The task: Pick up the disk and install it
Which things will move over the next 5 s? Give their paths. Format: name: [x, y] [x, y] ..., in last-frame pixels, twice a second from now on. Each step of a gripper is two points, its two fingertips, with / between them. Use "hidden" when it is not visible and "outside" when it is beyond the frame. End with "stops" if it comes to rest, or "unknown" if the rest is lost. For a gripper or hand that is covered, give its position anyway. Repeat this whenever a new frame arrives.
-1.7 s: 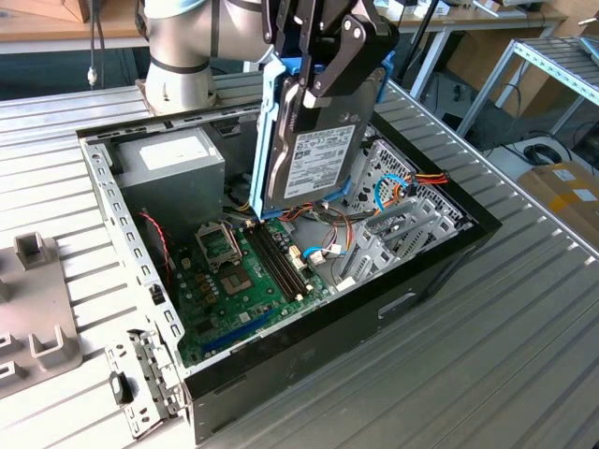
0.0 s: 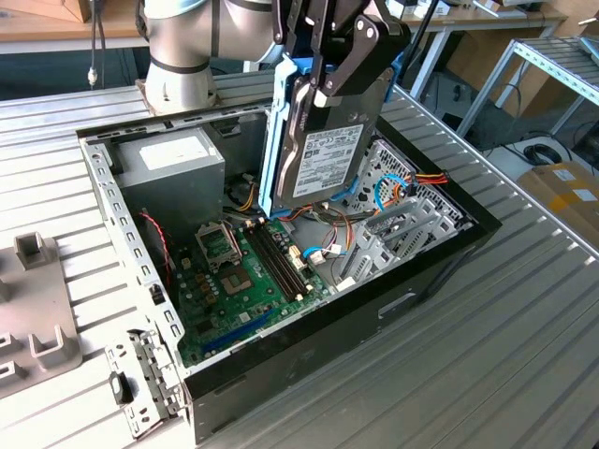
hard disk in blue caddy: [325, 134] [328, 133] [330, 133] [333, 132] [336, 132] [349, 131] [356, 130] [358, 130] [360, 129] [363, 129] [367, 128]
black two-finger gripper: [308, 119]/[316, 128] [311, 119]/[319, 128] [314, 118]/[322, 128] [316, 118]/[325, 127] [319, 118]/[328, 127] [333, 117]/[342, 126] [340, 116]/[349, 125] [342, 116]/[351, 125] [344, 115]/[354, 125] [347, 115]/[357, 124] [351, 115]/[360, 124]

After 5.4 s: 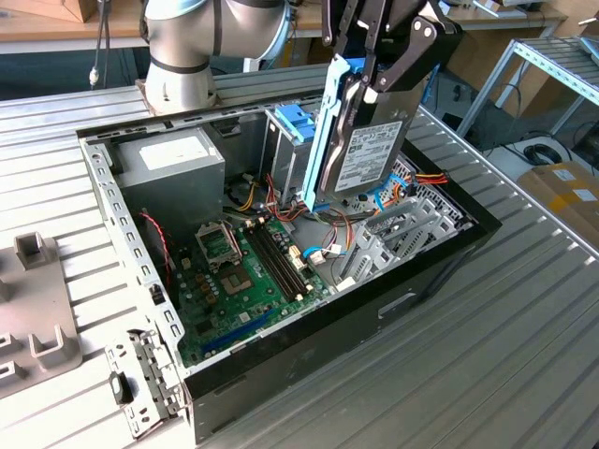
hard disk in blue caddy: [370, 128] [371, 128] [372, 129] [374, 129] [375, 131] [376, 133] [378, 135] [381, 139] [385, 142] [389, 145] [392, 146]
black two-finger gripper: [354, 115]/[363, 124] [356, 116]/[366, 125] [358, 117]/[369, 126] [361, 118]/[371, 128] [364, 122]/[374, 131] [367, 125]/[378, 134] [369, 128]/[381, 137] [373, 131]/[385, 141] [376, 135]/[389, 145] [381, 138]/[393, 148] [385, 139]/[397, 149]

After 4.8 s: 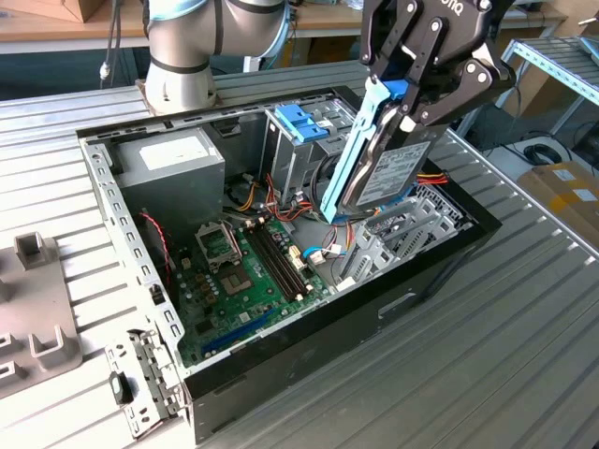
hard disk in blue caddy: [391, 146] [394, 147] [398, 148] [402, 148] [406, 149] [410, 149] [414, 150] [416, 149] [418, 149] stops
black two-finger gripper: [384, 138]/[396, 149] [387, 140]/[399, 150] [390, 141]/[403, 152] [395, 142]/[407, 152] [400, 142]/[412, 153] [405, 143]/[417, 153] [410, 143]/[422, 153] [412, 143]/[424, 153] [415, 142]/[427, 153] stops

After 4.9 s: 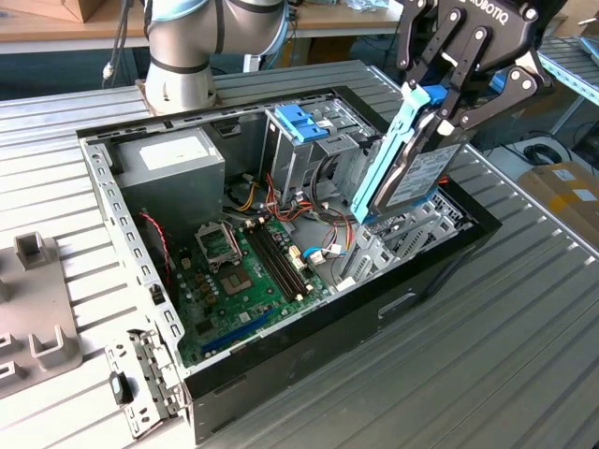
hard disk in blue caddy: [422, 149] [424, 148] [427, 147] [430, 147] [432, 147] [435, 146] [437, 145] [439, 144] [441, 144] stops
black two-finger gripper: [418, 142]/[431, 152] [421, 141]/[433, 152] [424, 141]/[436, 151] [427, 140]/[439, 150] [429, 139]/[441, 149] [432, 138]/[444, 149] [435, 138]/[447, 148] [437, 137]/[450, 147] [440, 136]/[452, 147] stops

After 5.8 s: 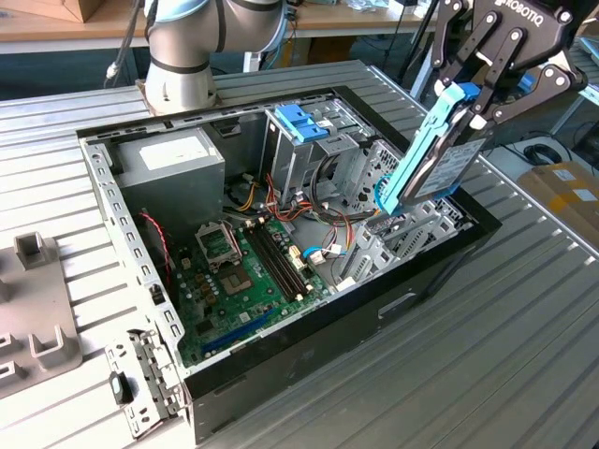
hard disk in blue caddy: [449, 142] [449, 145] [448, 149] [447, 152] [447, 155] [446, 158] [445, 160] [443, 162] [442, 163] stops
black two-finger gripper: [448, 135]/[461, 145] [447, 138]/[461, 148] [447, 141]/[460, 151] [446, 144]/[459, 155] [445, 147]/[458, 158] [444, 149]/[457, 161] [443, 152]/[456, 163] [441, 155]/[455, 166] [440, 155]/[453, 167] stops

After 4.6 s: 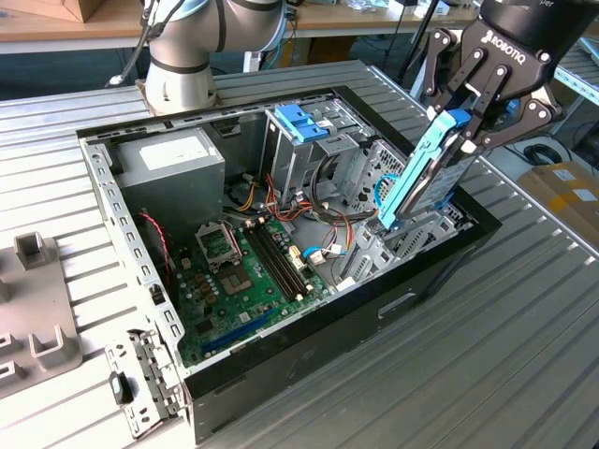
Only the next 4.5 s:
hard disk in blue caddy: [440, 164] [437, 164] [435, 165] [432, 166] [429, 168] [427, 170] [425, 172] [423, 174] stops
black two-finger gripper: [438, 156]/[451, 167] [435, 157]/[449, 168] [433, 158]/[446, 170] [429, 160]/[442, 171] [426, 162]/[439, 173] [424, 164]/[437, 176] [422, 167]/[435, 178] [420, 170]/[433, 181] [418, 172]/[431, 183] [417, 174]/[431, 184]

